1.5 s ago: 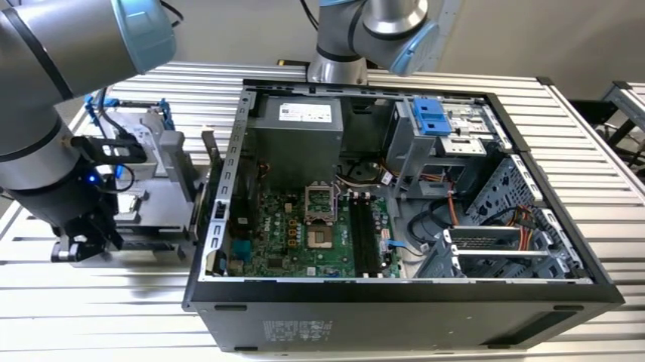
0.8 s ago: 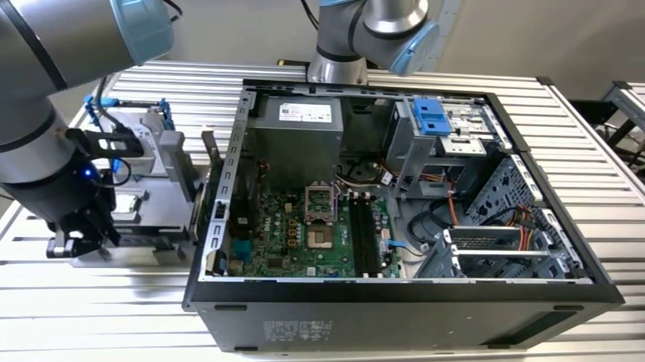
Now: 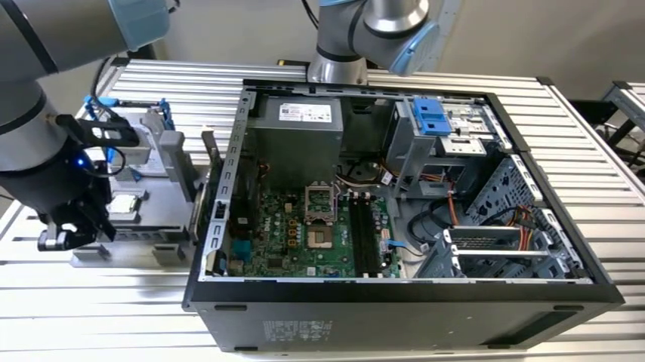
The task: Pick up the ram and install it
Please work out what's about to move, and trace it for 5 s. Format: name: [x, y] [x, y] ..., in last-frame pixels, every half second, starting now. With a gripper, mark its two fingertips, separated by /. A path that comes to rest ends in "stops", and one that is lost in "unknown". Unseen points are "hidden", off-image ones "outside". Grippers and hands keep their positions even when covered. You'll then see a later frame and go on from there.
RAM stick: [115, 234] [110, 226] [104, 217] [99, 209] [97, 205] [97, 205] [92, 199] [87, 193] [81, 184] [75, 175] [68, 167]
gripper: [108, 238]/[108, 238] [101, 230]/[101, 230] [94, 221]/[94, 221] [86, 211]/[86, 211] [83, 207]/[83, 207] [83, 206]/[83, 206] [80, 202]/[80, 202] [73, 193]/[73, 193] [67, 185]/[67, 185] [61, 176]/[61, 176] [55, 168]/[55, 168]

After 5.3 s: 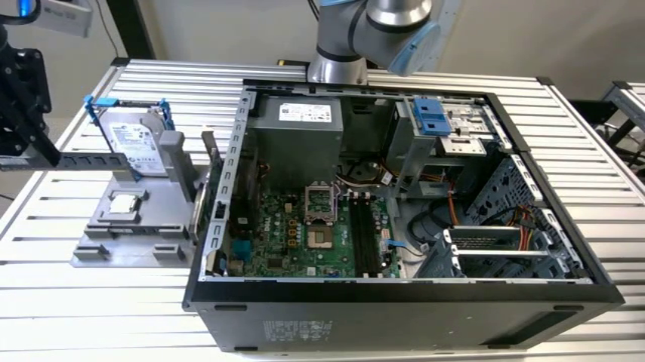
RAM stick: [63, 162] [66, 160] [68, 159] [70, 157] [72, 155] [84, 155] [97, 155] [111, 155] [125, 155] [140, 155] [156, 155]
gripper: [51, 163]/[51, 163] [47, 157]/[47, 157] [45, 155]/[45, 155] [46, 155]/[46, 155] [54, 155]/[54, 155] [69, 156]/[69, 156] [84, 156]/[84, 156] [98, 156]/[98, 156] [114, 156]/[114, 156] [131, 156]/[131, 156] [148, 156]/[148, 156]

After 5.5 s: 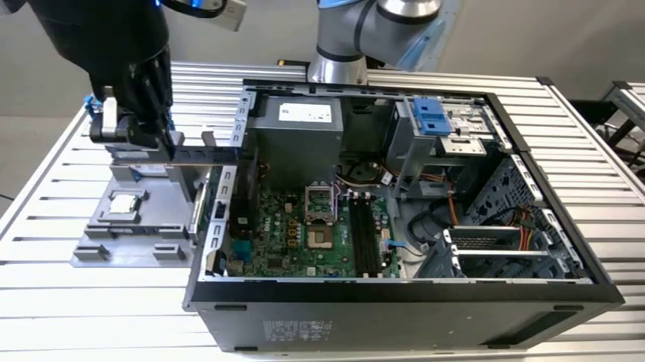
RAM stick: [173, 156] [190, 156] [209, 156] [227, 156] [244, 156] [261, 156] [276, 156] [292, 156] [310, 156] [327, 156] [345, 156]
gripper: [166, 156]/[166, 156] [184, 156]/[184, 156] [201, 157]/[201, 157] [219, 157]/[219, 157] [235, 157]/[235, 157] [252, 157]/[252, 157] [268, 157]/[268, 157] [283, 157]/[283, 157] [300, 157]/[300, 157] [317, 157]/[317, 157] [335, 157]/[335, 157]

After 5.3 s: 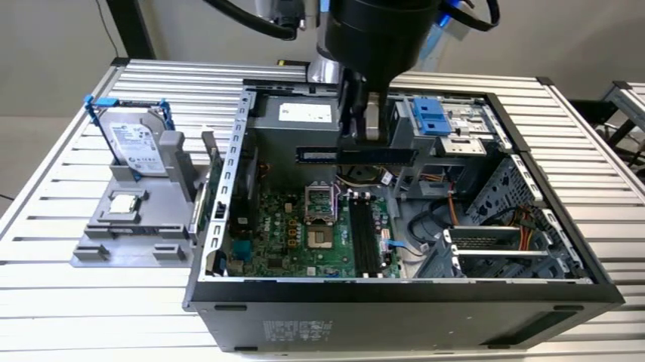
RAM stick: [356, 156] [375, 157] [394, 157] [405, 156] [412, 154] [411, 149] [410, 144] [408, 138] [406, 131] stops
gripper: [346, 157]/[346, 157] [365, 157]/[365, 157] [383, 157]/[383, 157] [395, 158]/[395, 158] [403, 158]/[403, 158] [403, 157]/[403, 157] [400, 148]/[400, 148] [397, 138]/[397, 138] [395, 131]/[395, 131] stops

